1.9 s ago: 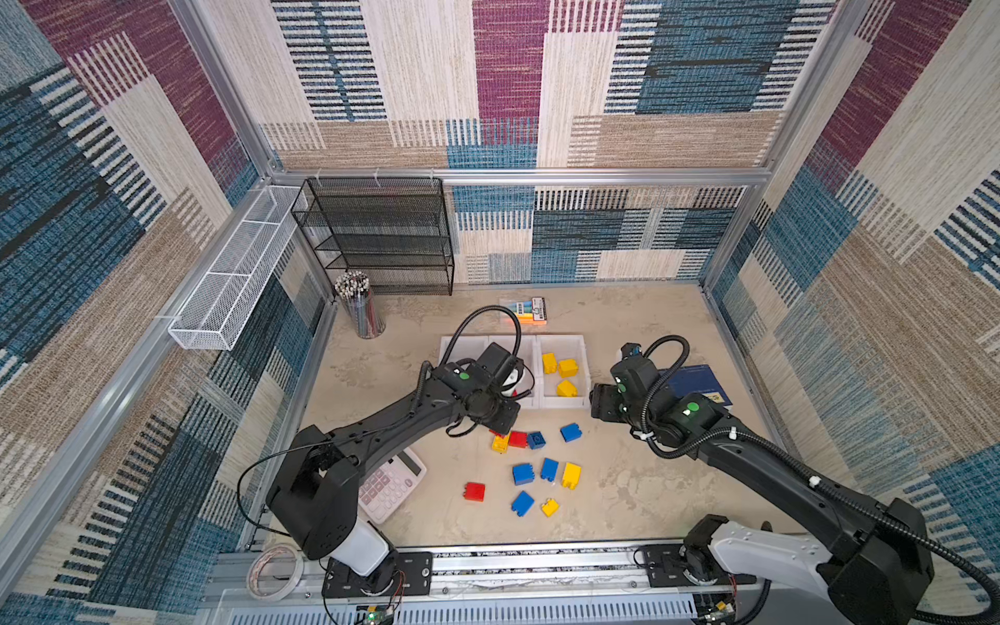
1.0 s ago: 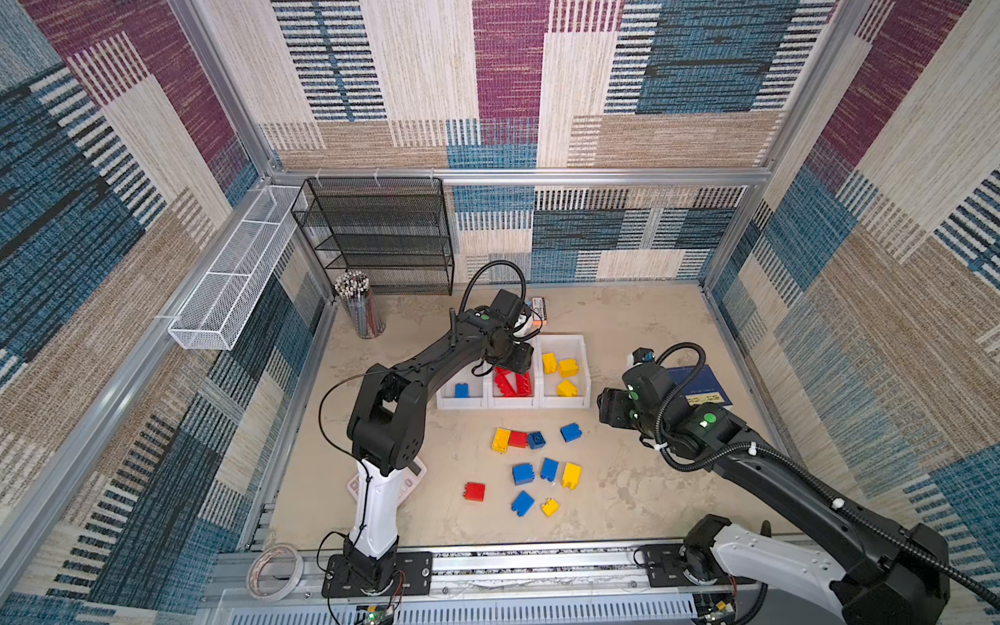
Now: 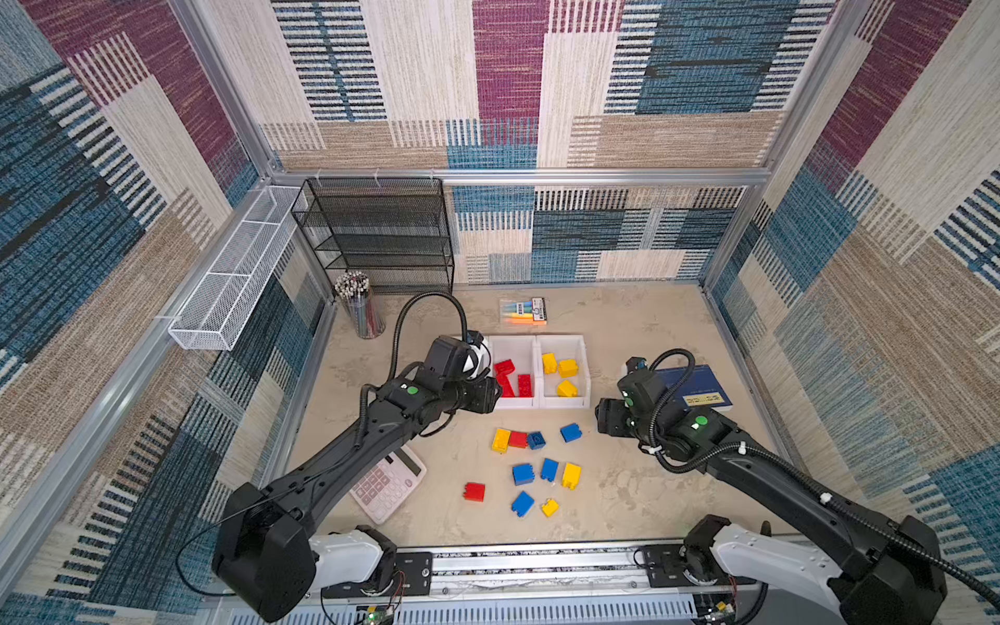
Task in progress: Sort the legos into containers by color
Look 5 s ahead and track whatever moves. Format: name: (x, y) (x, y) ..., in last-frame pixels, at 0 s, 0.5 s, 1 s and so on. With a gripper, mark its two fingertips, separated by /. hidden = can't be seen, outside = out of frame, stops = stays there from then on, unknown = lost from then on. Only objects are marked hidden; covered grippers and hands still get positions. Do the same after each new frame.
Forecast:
yellow lego brick: (572, 475) (572, 475) (572, 475) (572, 475) (572, 475) hidden hidden (553, 381) stops
robot's left gripper: (479, 386)/(501, 391) (467, 399)/(490, 402) (464, 405)/(487, 407) (460, 410)/(483, 412) (460, 411)/(483, 413) (460, 411)/(483, 414) (462, 422)/(485, 423) (465, 428)/(488, 430) (488, 461)/(511, 465) (517, 468)/(541, 473) (523, 472)/(547, 482)
robot's right gripper: (596, 410)/(628, 413) (587, 416)/(617, 418) (564, 428)/(593, 427) (558, 459)/(587, 455) (565, 473)/(580, 472) (565, 401)/(579, 401) (557, 365)/(580, 362) (563, 363)/(594, 361) (589, 397)/(622, 400) (593, 401)/(627, 406) (594, 405)/(628, 410)

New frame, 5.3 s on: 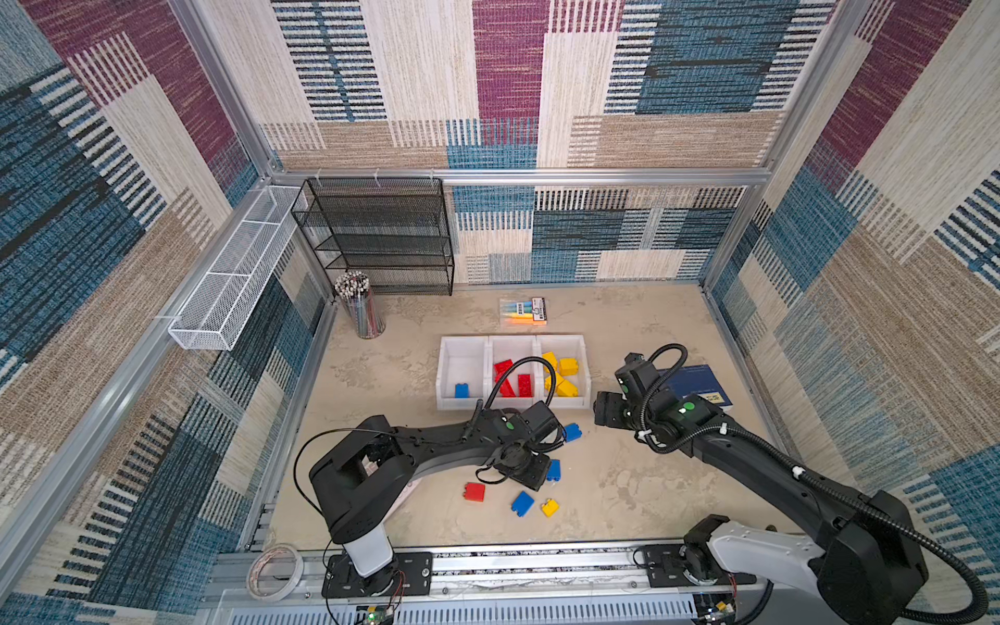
blue lego brick: (553, 469) (553, 469) (553, 469) (553, 469) (553, 469) (553, 469) (553, 469) hidden hidden hidden (475, 389)
robot's left gripper: (524, 473)/(543, 482) (523, 464)/(539, 471) (476, 385)/(492, 388) (453, 368)/(476, 369) (448, 376)/(472, 376) (439, 404)/(464, 402) (440, 409)/(464, 406) (439, 411)/(463, 408) (433, 416)/(458, 412) (428, 430)/(453, 424) (429, 432)/(454, 426)
robot's right gripper: (595, 406)/(629, 410) (596, 407)/(631, 412) (596, 402)/(631, 407) (599, 402)/(634, 407) (599, 412)/(632, 417) (563, 445)/(592, 443) (539, 467)/(561, 462) (547, 467)/(560, 464) (500, 390)/(513, 387) (461, 363)/(476, 357) (461, 362)/(487, 349)

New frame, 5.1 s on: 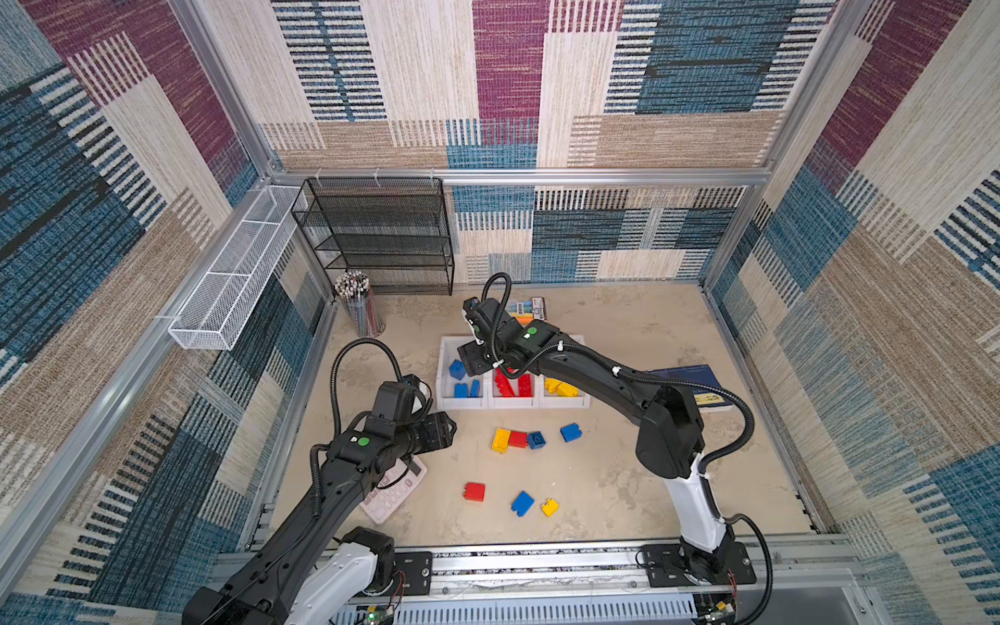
red lego brick: (473, 491) (473, 491) (473, 491) (473, 491) hidden hidden hidden (512, 377) stops
robot's left gripper: (430, 433)/(455, 427) (436, 439)/(461, 434) (451, 479)/(478, 481) (457, 491)/(485, 495) (464, 495)/(483, 500) (502, 437)/(520, 441) (511, 374)/(527, 377) (506, 369)/(529, 374) (494, 375)/(517, 378) (465, 397)/(490, 398) (443, 421)/(469, 420)
robot's right gripper: (462, 359)/(490, 346) (518, 388)/(548, 380) (559, 412)/(591, 412) (565, 417)/(598, 418) (571, 420)/(603, 421) (576, 418)/(609, 421) (588, 417)/(621, 422) (595, 419)/(630, 424) (590, 421)/(625, 426) (560, 427)/(589, 428) (530, 432)/(550, 430)

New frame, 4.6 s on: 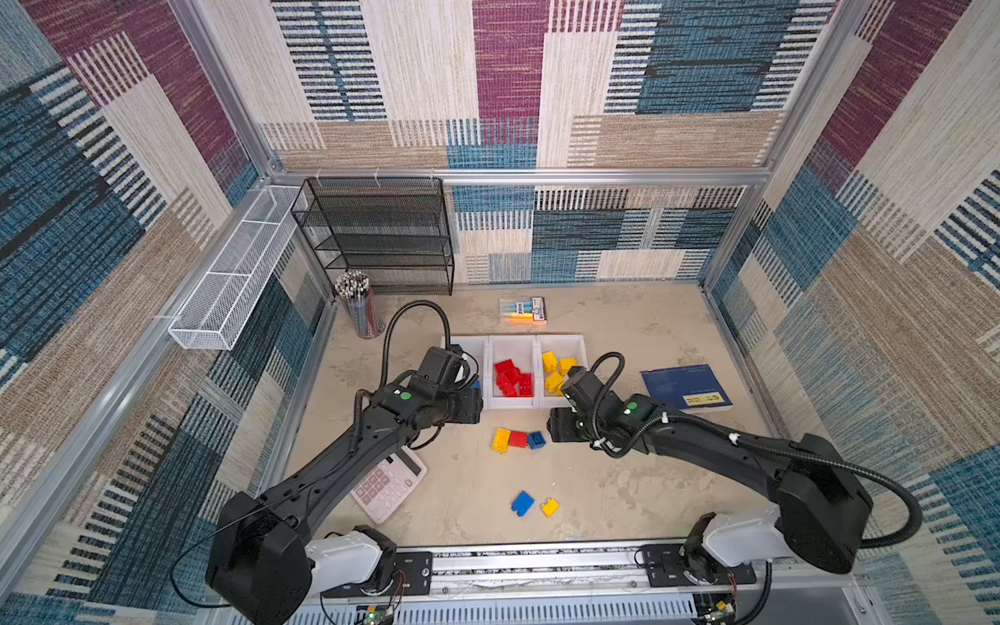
small dark blue lego brick: (536, 439) hidden hidden hidden hidden hidden (472, 373) (472, 373) (472, 373) (472, 373) hidden
robot's left gripper: (456, 404)/(482, 405) (441, 423)/(468, 422) (434, 426)/(461, 425) (422, 440)/(450, 437) (420, 445)/(448, 443) (426, 448)/(453, 445) (439, 445)/(465, 443) (464, 441)/(489, 442) (486, 443)/(507, 447) (494, 444)/(505, 447) (523, 401)/(535, 404)
robot's right gripper: (548, 426)/(575, 426) (528, 435)/(547, 432) (522, 439)/(534, 436) (474, 376)/(486, 371) (447, 370)/(472, 359) (455, 363)/(481, 351) (510, 372)/(539, 364) (556, 395)/(588, 395) (565, 395)/(597, 396) (570, 398)/(602, 400) (584, 391)/(618, 395)

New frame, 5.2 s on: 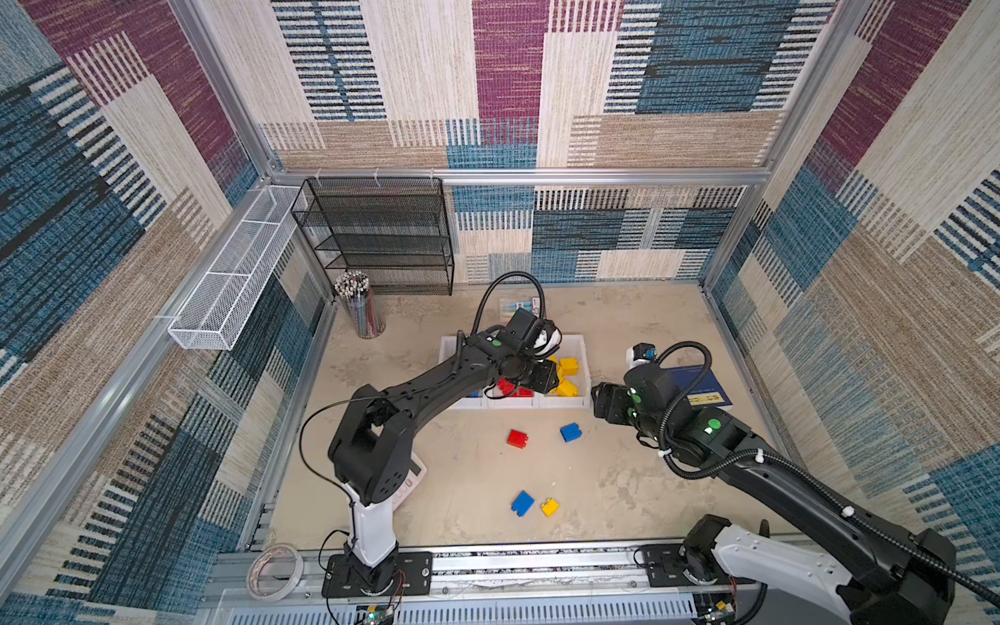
blue lego brick: (570, 431) (570, 431) (570, 431) (570, 431) hidden hidden hidden hidden hidden (467, 375) (467, 375)
robot's left gripper: (546, 380)/(557, 383) (559, 367)/(576, 373) (518, 372)/(536, 377) (474, 404)/(495, 406) (460, 412)/(482, 412) (458, 415)/(480, 415) (440, 414)/(462, 412) (425, 436)/(448, 432) (426, 441)/(448, 437) (430, 444)/(453, 441) (455, 436)/(477, 435)
robot's right gripper: (592, 391)/(626, 395) (604, 396)/(639, 402) (594, 415)/(628, 419) (575, 425)/(606, 424) (559, 430)/(584, 424) (562, 434)/(578, 430) (535, 411)/(550, 406) (472, 364)/(487, 358) (455, 370)/(476, 360) (478, 355)/(503, 344) (558, 388)/(587, 385)

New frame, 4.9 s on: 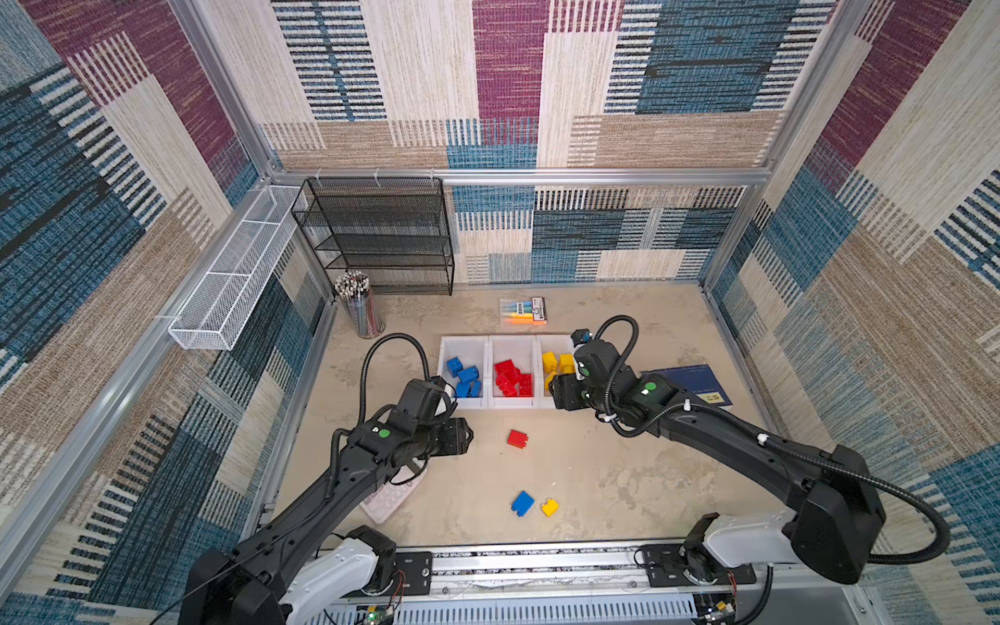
red lego brick: (517, 439) hidden hidden hidden hidden hidden hidden (517, 366) stops
robot's left gripper: (450, 437)/(472, 435) (486, 440)/(508, 444) (506, 435)/(527, 443) (510, 437)/(529, 446) (520, 426)/(534, 433) (516, 366)/(531, 370) (508, 362)/(530, 368) (467, 373)/(491, 376) (437, 398)/(462, 396) (431, 407)/(457, 403) (425, 418)/(450, 413)
robot's right gripper: (550, 386)/(578, 382) (583, 398)/(613, 400) (585, 401)/(615, 404) (587, 405)/(618, 408) (590, 405)/(620, 408) (592, 404)/(623, 407) (592, 407)/(625, 410) (557, 447)/(586, 441) (514, 505)/(539, 486) (511, 513)/(528, 497) (491, 451)/(505, 439)

